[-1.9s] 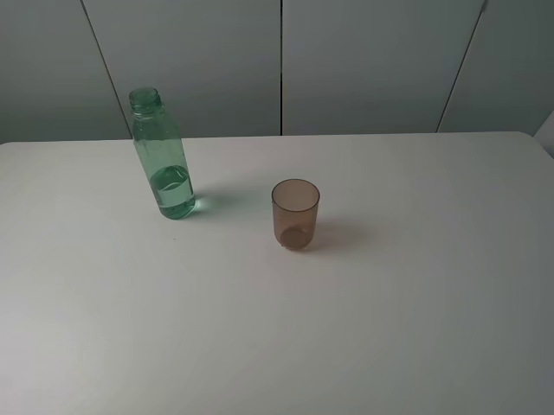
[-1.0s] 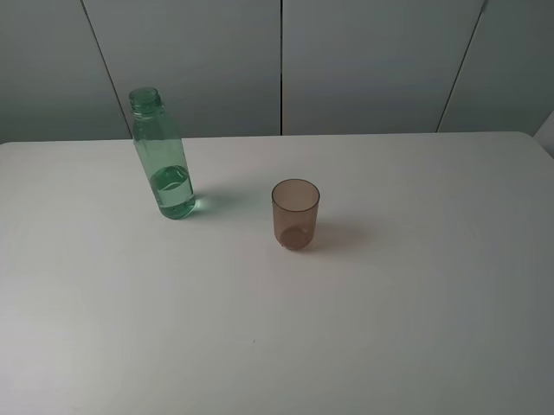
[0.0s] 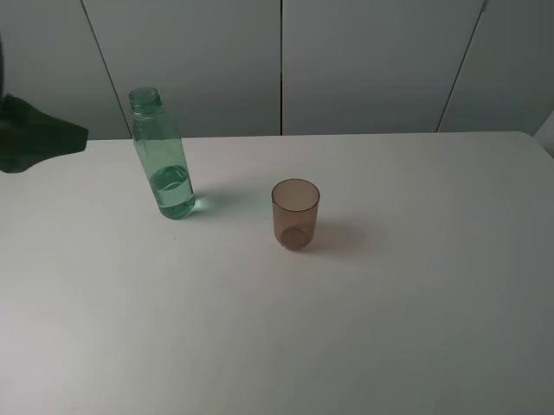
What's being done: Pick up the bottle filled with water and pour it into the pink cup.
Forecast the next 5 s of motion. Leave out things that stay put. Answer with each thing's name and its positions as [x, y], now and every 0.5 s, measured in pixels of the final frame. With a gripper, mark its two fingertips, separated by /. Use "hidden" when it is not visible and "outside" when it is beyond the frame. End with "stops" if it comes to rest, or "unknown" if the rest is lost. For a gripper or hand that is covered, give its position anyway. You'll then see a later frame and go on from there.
black robot gripper: [87, 137]/[10, 99] [93, 153]/[24, 119] [100, 169]/[37, 140] [129, 176]/[76, 151] [140, 180]/[89, 156] [150, 188]/[105, 160] [161, 183]/[119, 154] [172, 178]/[132, 148] [180, 176]/[141, 147] [187, 174]/[149, 145] [194, 173]/[156, 145]

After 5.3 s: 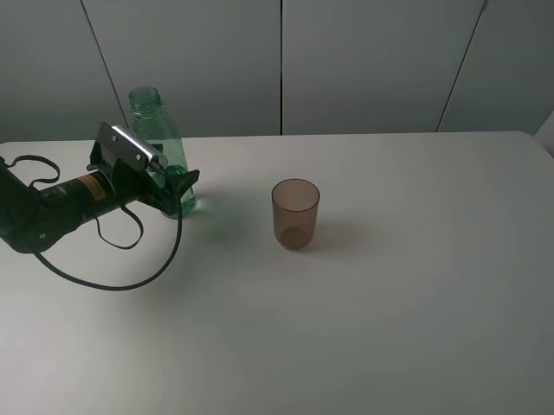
green transparent bottle: [163, 156] [165, 155] [167, 154] [184, 134] [207, 108] [229, 82] [253, 93] [274, 116] [277, 126] [280, 136] [281, 136]
black robot gripper: [198, 172]/[161, 145] [198, 170]/[164, 146] [197, 167]/[166, 146] [211, 151]/[181, 124] [230, 131]/[200, 95] [248, 110]/[218, 66] [267, 119]/[247, 75] [283, 136]/[276, 96] [283, 143]/[285, 102] [282, 149]/[293, 108] [283, 147]/[296, 109]

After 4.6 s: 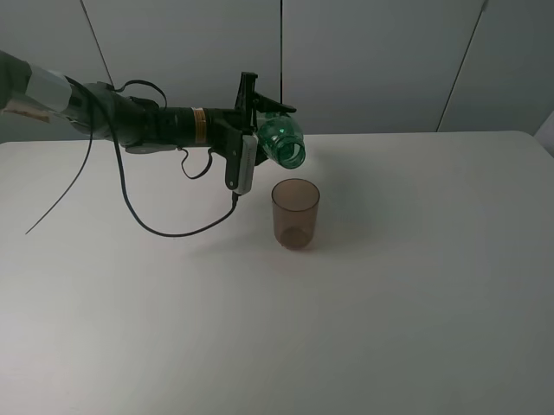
green transparent bottle: [280, 138] [281, 136] [282, 133] [282, 132] [285, 129] stops
black robot gripper: [282, 150]/[295, 110] [283, 145]/[297, 108] [283, 140]/[298, 106] [282, 139]/[298, 106] [286, 135]/[301, 103] stops

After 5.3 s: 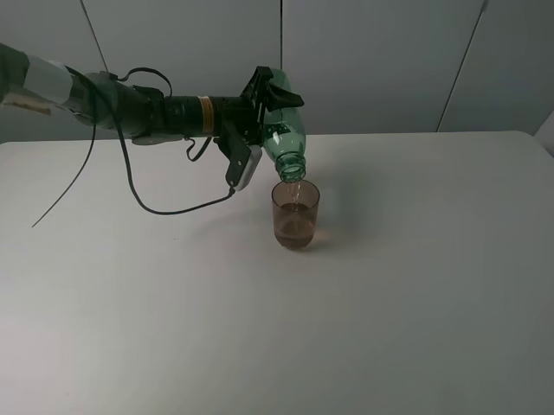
green transparent bottle: [284, 124] [285, 121] [287, 117] [289, 112] [291, 107] [296, 106] [294, 106] [294, 113] [290, 101] [241, 76] [144, 88]
black robot gripper: [286, 131]/[304, 103] [286, 128]/[305, 99] [289, 123]/[308, 94] [292, 118]/[312, 91] [295, 113]/[317, 87] [300, 111]/[323, 87] [299, 112]/[322, 89] [297, 119]/[320, 93] [292, 115]/[300, 79] [255, 102]/[235, 64] [180, 112]/[138, 95]

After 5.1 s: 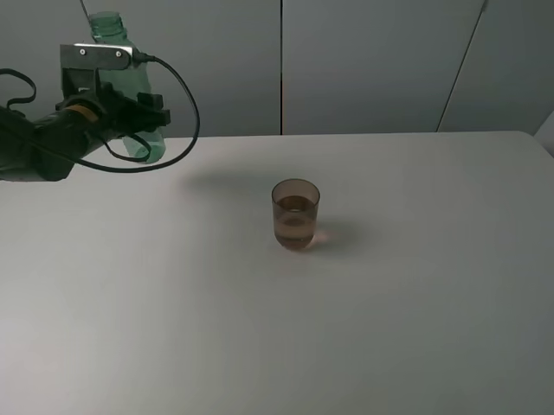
green transparent bottle: [129, 90] [102, 105] [119, 133] [126, 137] [124, 137] [121, 137] stops
black robot gripper: [168, 114]/[123, 100] [143, 130]/[96, 117] [154, 156]/[112, 143] [159, 161]/[119, 146] [160, 161]/[113, 146] [160, 161]/[103, 145] [157, 162]/[98, 145] [155, 172]/[98, 153] [152, 180]/[97, 160] [140, 179]/[81, 155] [124, 176]/[56, 145]

